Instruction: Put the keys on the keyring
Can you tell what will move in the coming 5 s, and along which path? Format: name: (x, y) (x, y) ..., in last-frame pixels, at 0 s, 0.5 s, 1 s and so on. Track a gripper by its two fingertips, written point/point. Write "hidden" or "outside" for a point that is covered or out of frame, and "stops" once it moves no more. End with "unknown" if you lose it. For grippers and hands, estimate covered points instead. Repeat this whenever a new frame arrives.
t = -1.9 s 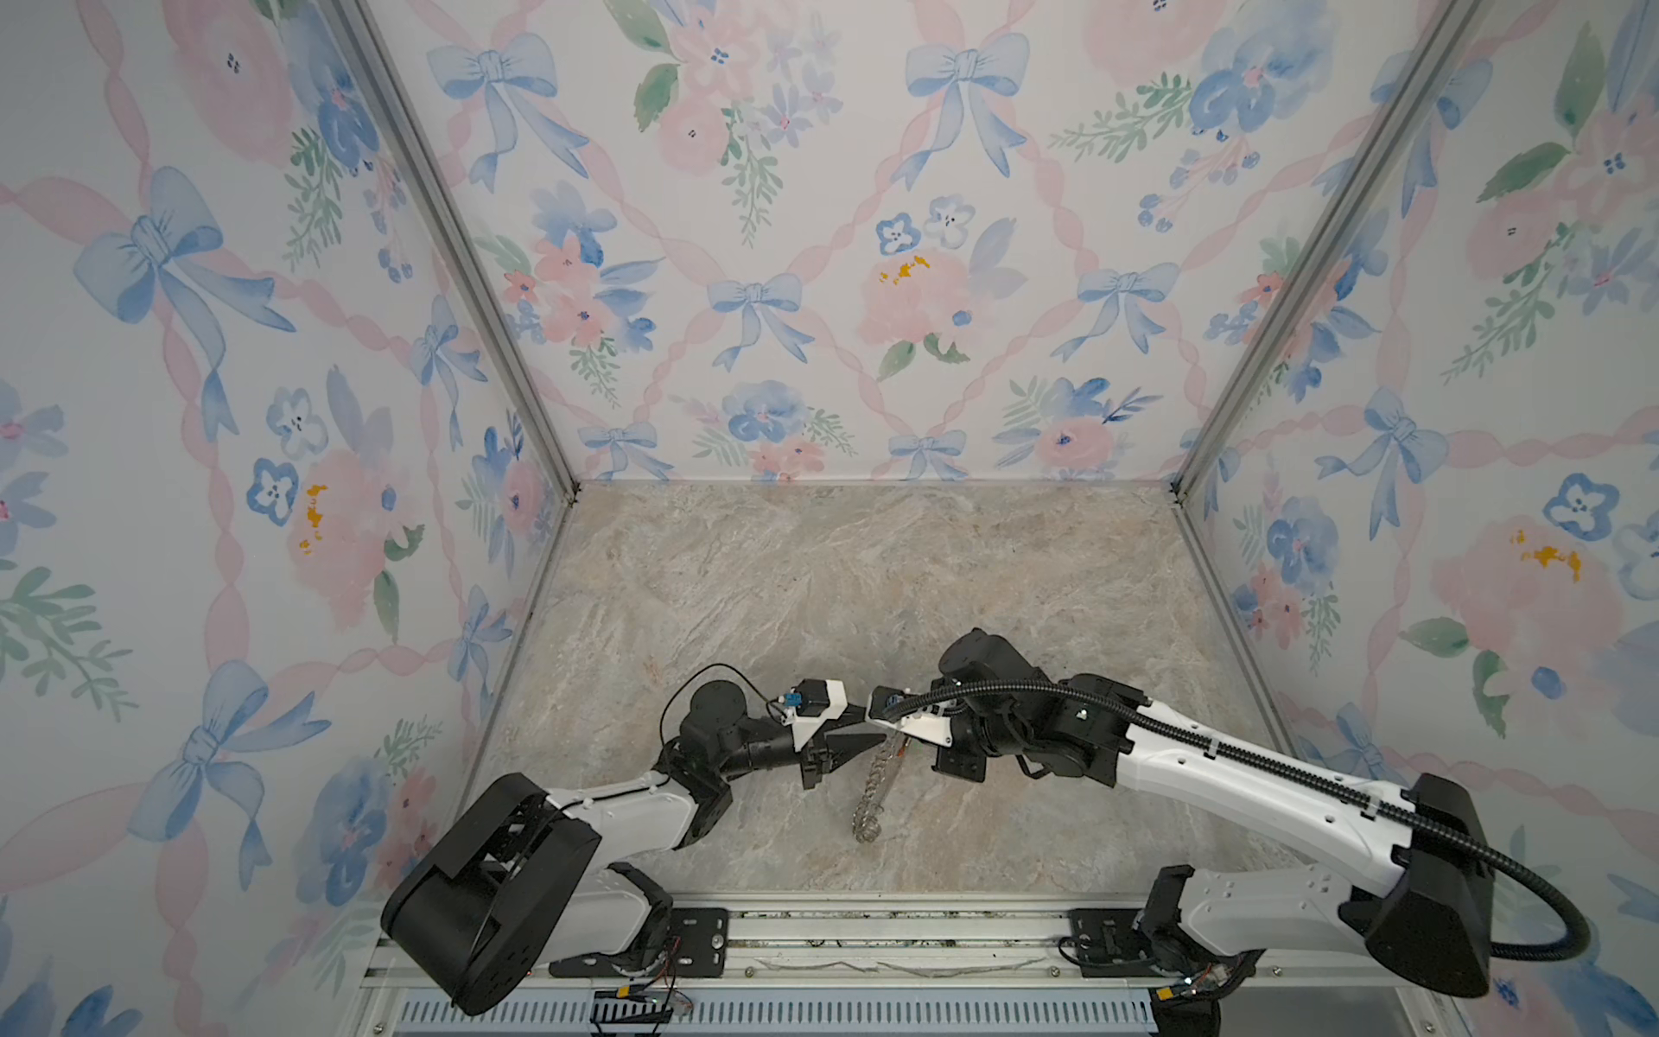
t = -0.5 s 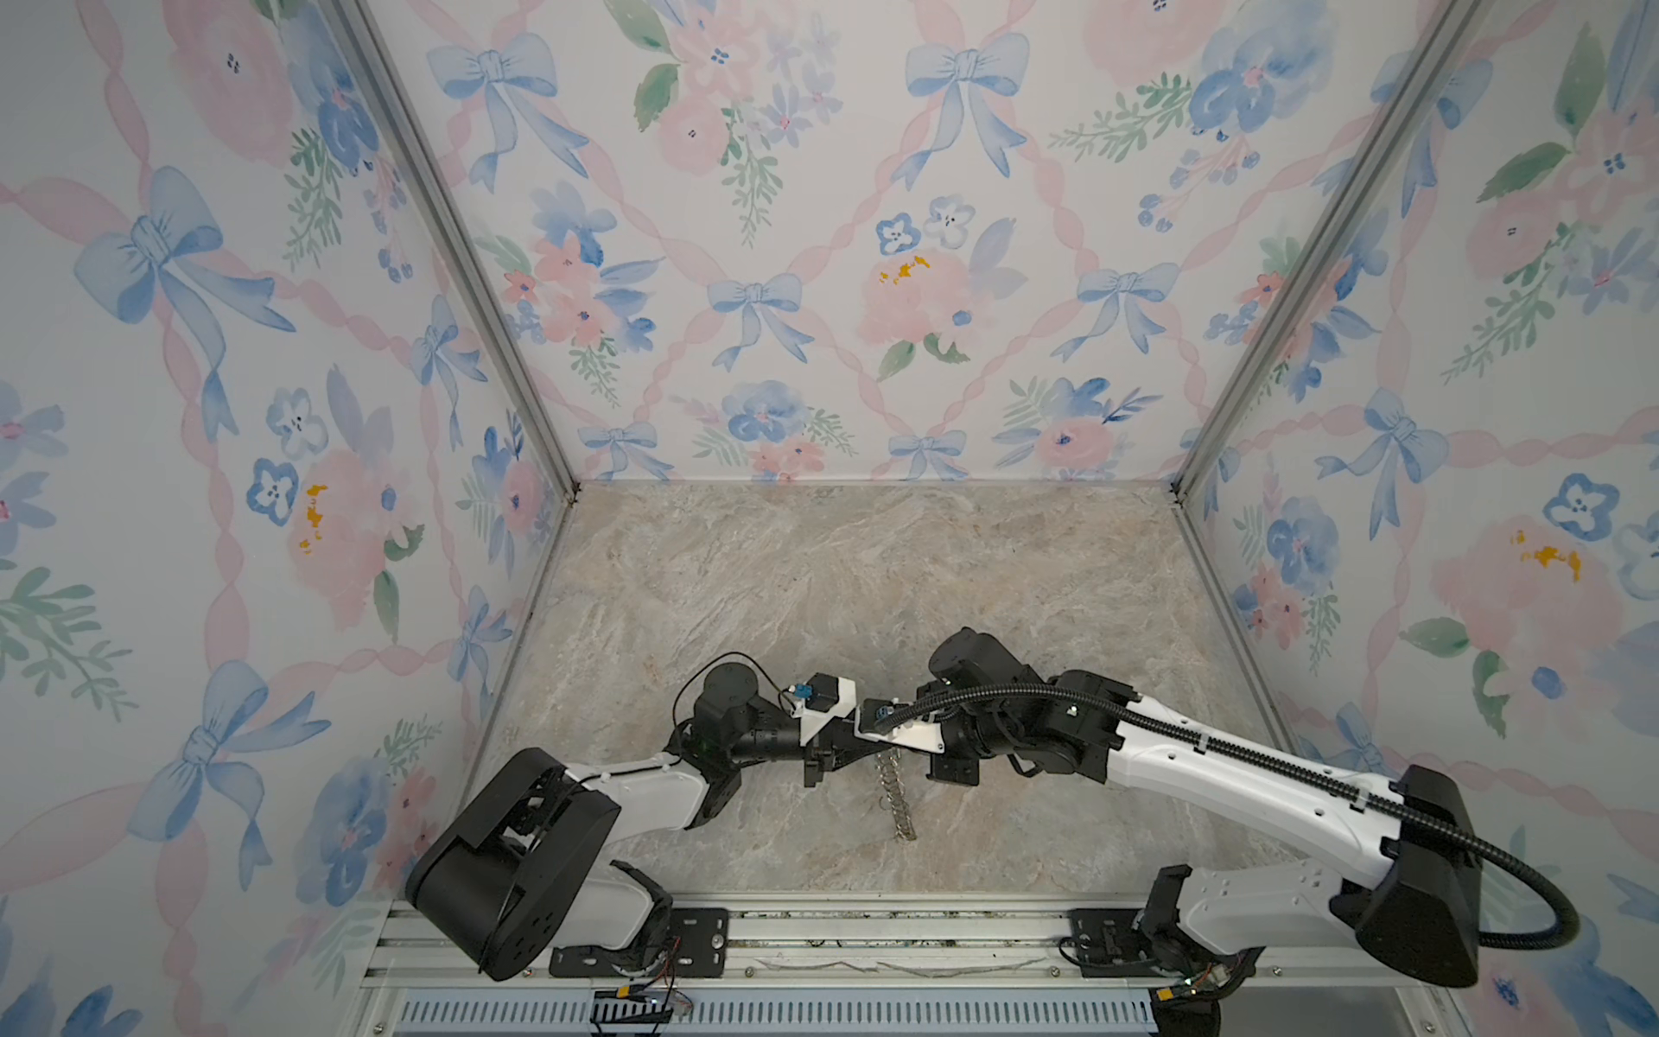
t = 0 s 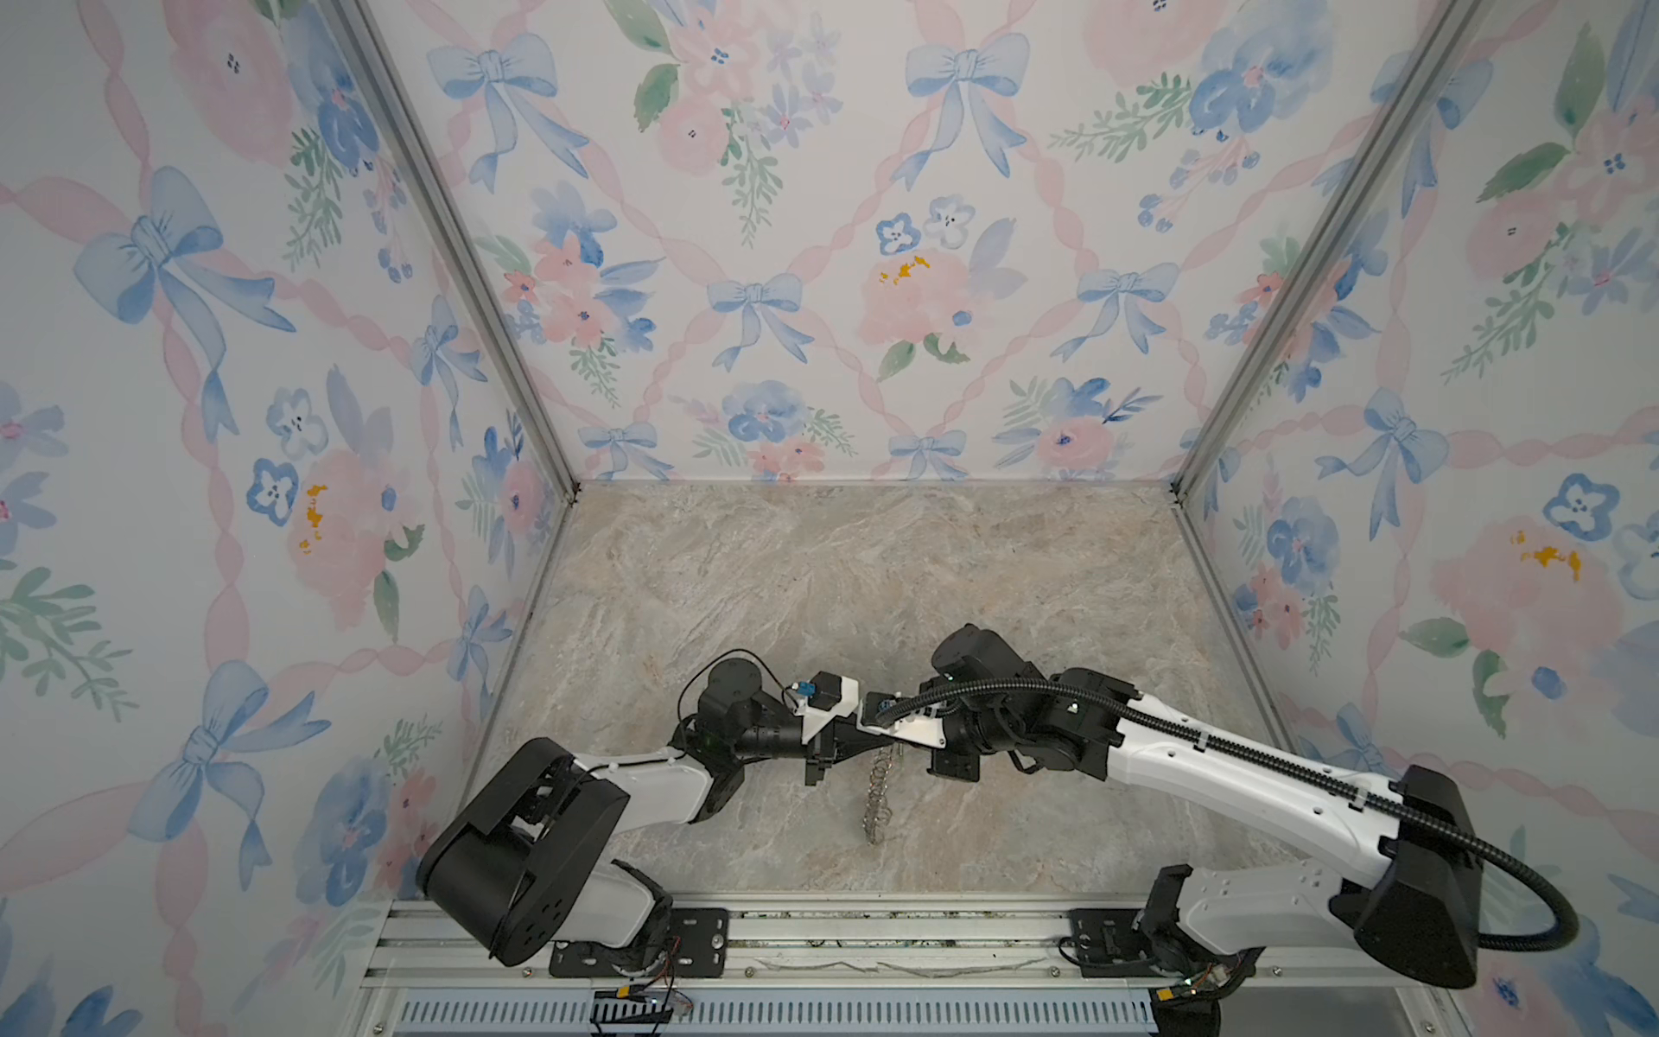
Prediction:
robot's left gripper: (892, 738)/(892, 739) (888, 724)/(889, 725) (885, 725)/(885, 726) (889, 721)/(889, 722) (889, 720)/(890, 721) (892, 726)/(892, 727) (893, 728)/(893, 729) (865, 706)/(869, 722) (868, 712)/(873, 734) (877, 721)/(879, 735) (882, 729)/(883, 739)

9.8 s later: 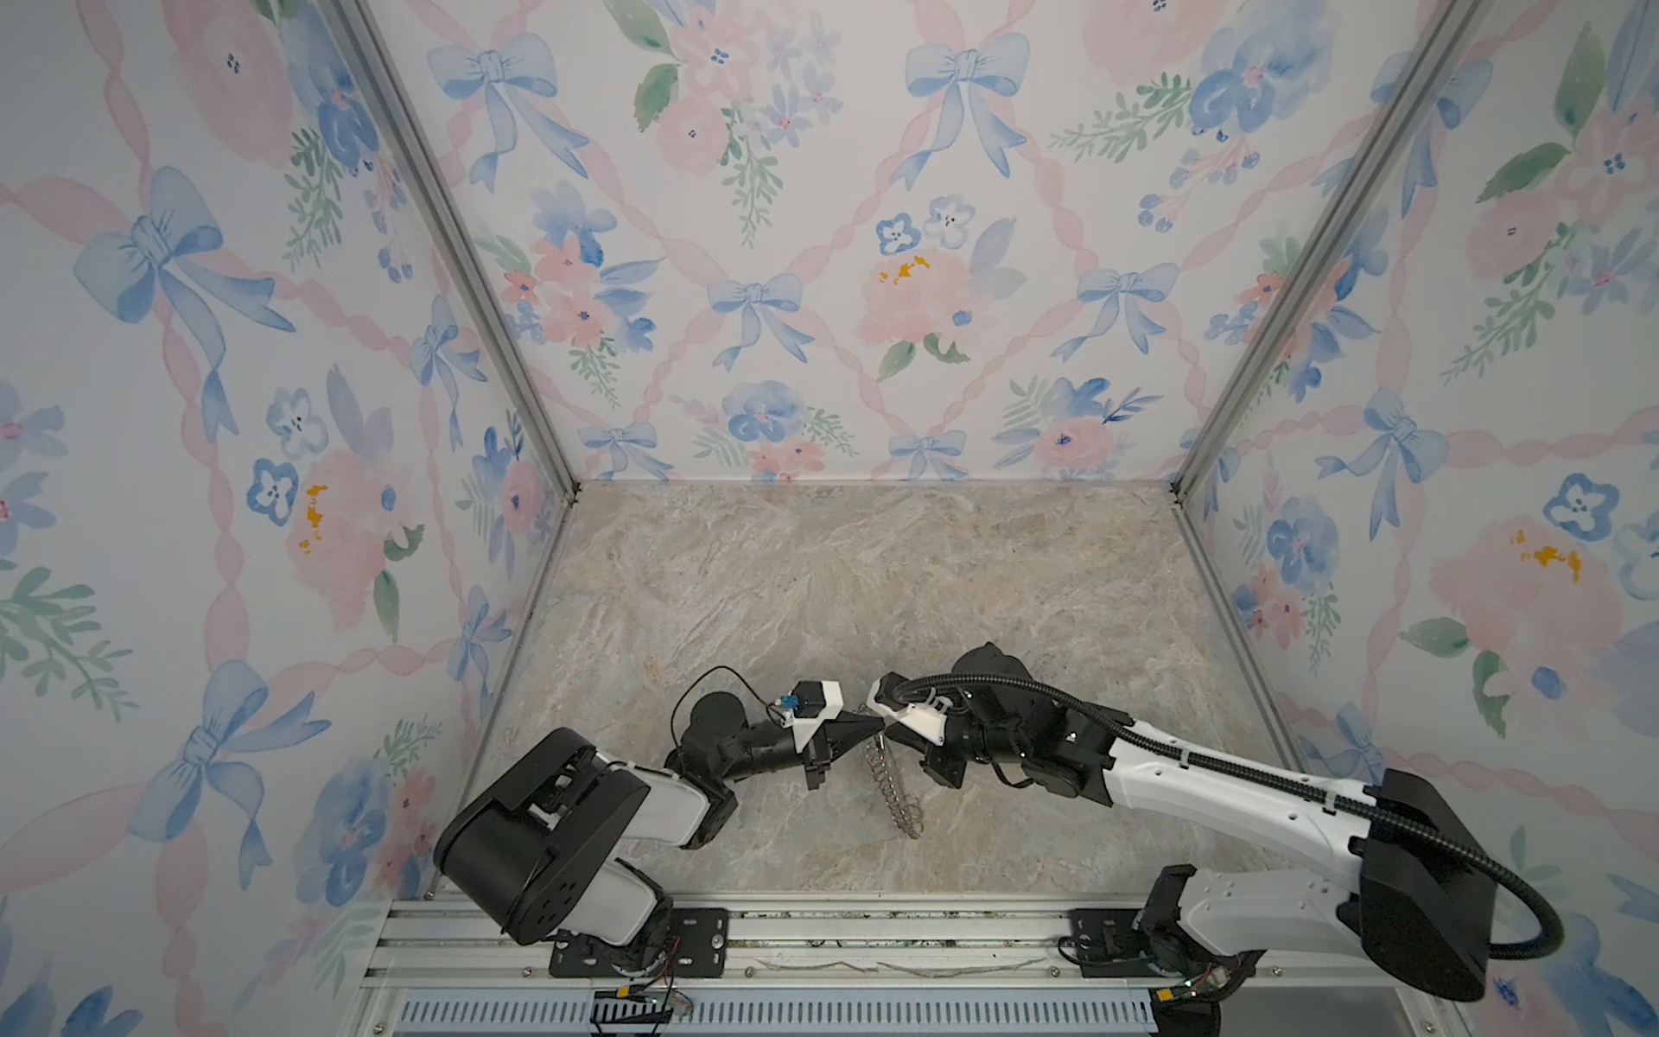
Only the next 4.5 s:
robot's right gripper: (886, 736)/(887, 735) (883, 744)/(885, 736) (885, 741)/(886, 736) (895, 726)/(895, 725) (894, 731)/(894, 731) (890, 729)/(890, 729) (903, 733)/(906, 723) (895, 731)/(897, 722) (906, 715)/(910, 702) (921, 695)/(928, 682)

